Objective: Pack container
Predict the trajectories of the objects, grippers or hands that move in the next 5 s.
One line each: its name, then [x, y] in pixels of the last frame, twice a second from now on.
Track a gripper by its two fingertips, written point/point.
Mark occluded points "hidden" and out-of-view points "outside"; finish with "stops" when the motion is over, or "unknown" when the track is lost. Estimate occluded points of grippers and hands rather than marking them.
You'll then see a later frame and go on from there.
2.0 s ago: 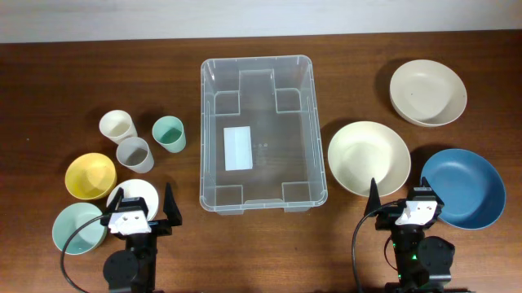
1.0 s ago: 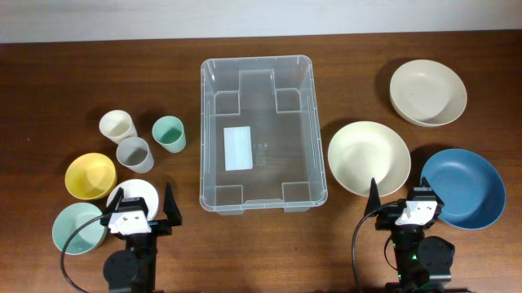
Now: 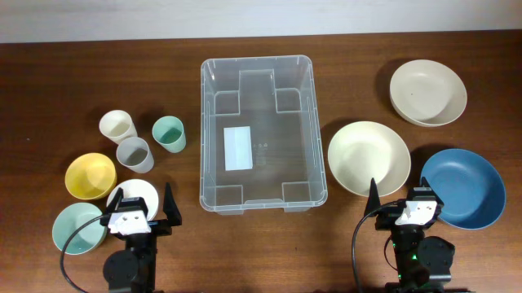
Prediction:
cream bowl: [369, 159] [369, 159] [369, 159] [369, 159] [369, 159] [369, 159] [365, 160] [356, 147] [359, 111] [361, 75] [299, 88]
robot's left gripper: [120, 190]/[165, 184] [124, 189]/[169, 185] [113, 163]/[161, 156] [119, 162]/[165, 154] stops
robot's right gripper: [374, 179]/[419, 179] [365, 183]/[406, 182] [374, 143]/[419, 146] [402, 117]/[448, 122] [386, 139]/[423, 139] [375, 150]/[409, 151] [382, 151]/[395, 152] [383, 150]/[383, 150] [383, 127]/[383, 127] [424, 78]/[424, 78] [312, 74]/[312, 74]

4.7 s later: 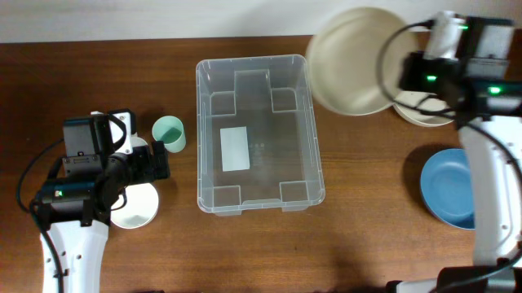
cream bowl: [362, 61] [256, 107] [254, 125] stops
beige bowl: [427, 93] [427, 93] [427, 93] [427, 93] [427, 93] [427, 93] [432, 93] [441, 100] [444, 100] [436, 35] [348, 74]
robot's right gripper: [394, 62]/[395, 62] [290, 90]/[290, 90] [277, 96]/[283, 93] [310, 47]/[344, 33] [391, 99]/[427, 94] [386, 105]/[420, 102] [396, 104]/[412, 103] [403, 101]/[406, 101] [405, 98]/[405, 98] [377, 50]/[377, 50] [243, 123]/[243, 123]

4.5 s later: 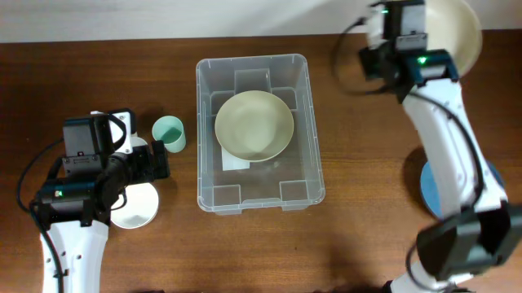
beige bowl: [436, 35] [348, 74] [260, 112] [259, 116] stops
blue bowl: [462, 189] [462, 189] [462, 189] [462, 189] [462, 189] [462, 189] [462, 189] [462, 189] [466, 187] [469, 186] [451, 147]
robot's right gripper: [377, 50]/[377, 50] [243, 123]/[243, 123] [239, 142]/[239, 141] [242, 131]/[248, 119] [401, 75]/[447, 86] [445, 115]/[482, 138] [418, 143]/[452, 161] [416, 153]/[446, 169] [424, 160]/[440, 170] [432, 167]/[432, 167] [428, 145]/[428, 145]

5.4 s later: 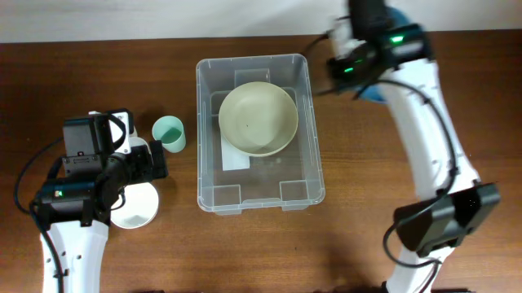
blue bowl: [382, 55] [248, 73] [255, 103] [258, 115] stops
robot's left gripper: [114, 160]/[161, 151] [114, 160]/[161, 151] [114, 160]/[161, 151] [114, 160]/[161, 151] [113, 155]/[160, 147] [120, 120]/[165, 113] [151, 114]/[191, 114] [153, 117]/[192, 117] [158, 127]/[195, 127] [169, 127]/[185, 127] [177, 127]/[177, 127]
robot's right gripper: [344, 75]/[344, 75] [247, 120]/[247, 120] [249, 139]/[249, 135] [252, 132]/[254, 120] [398, 58]/[446, 64] [448, 101]/[498, 123] [446, 103]/[496, 125] [441, 107]/[490, 129] stops

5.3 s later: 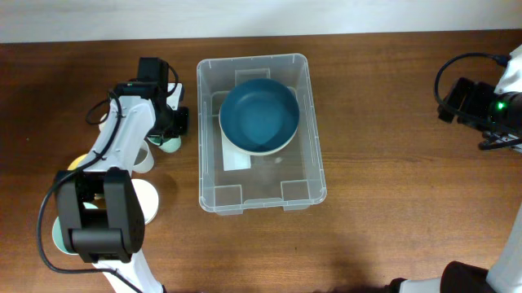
green cup: [164, 134] [160, 98] [263, 137] [290, 160] [289, 174] stops
robot's left gripper: [177, 128]/[177, 128] [174, 94]/[174, 94] [274, 131]/[274, 131] [302, 157]/[302, 157] [301, 168]/[306, 168] [290, 156]/[303, 157] [142, 121]/[173, 108] [115, 155]/[144, 141] [124, 159]/[152, 147] [145, 155]/[146, 154] [156, 142]/[157, 142]

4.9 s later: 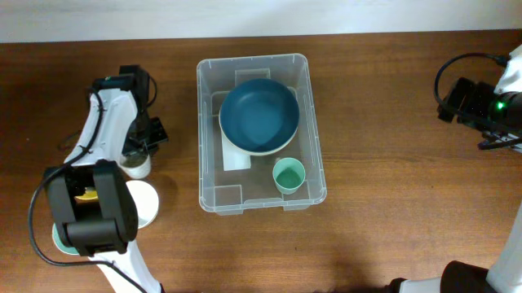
grey cup: [133, 161] hidden hidden hidden [289, 166] [288, 170] stops
cream cup: hidden [118, 128] [118, 128] [118, 128] [118, 128] [118, 128] [118, 128] [118, 129] [119, 129] [120, 122] [194, 102]
robot's left gripper: [150, 151]/[151, 151] [230, 106]/[231, 106] [301, 151]/[302, 151] [305, 162]/[305, 162] [304, 168]/[304, 168] [293, 166]/[310, 168] [152, 119]/[181, 107] [120, 127]/[146, 115] [125, 131]/[131, 129] [138, 113]/[138, 113] [239, 110]/[240, 110]

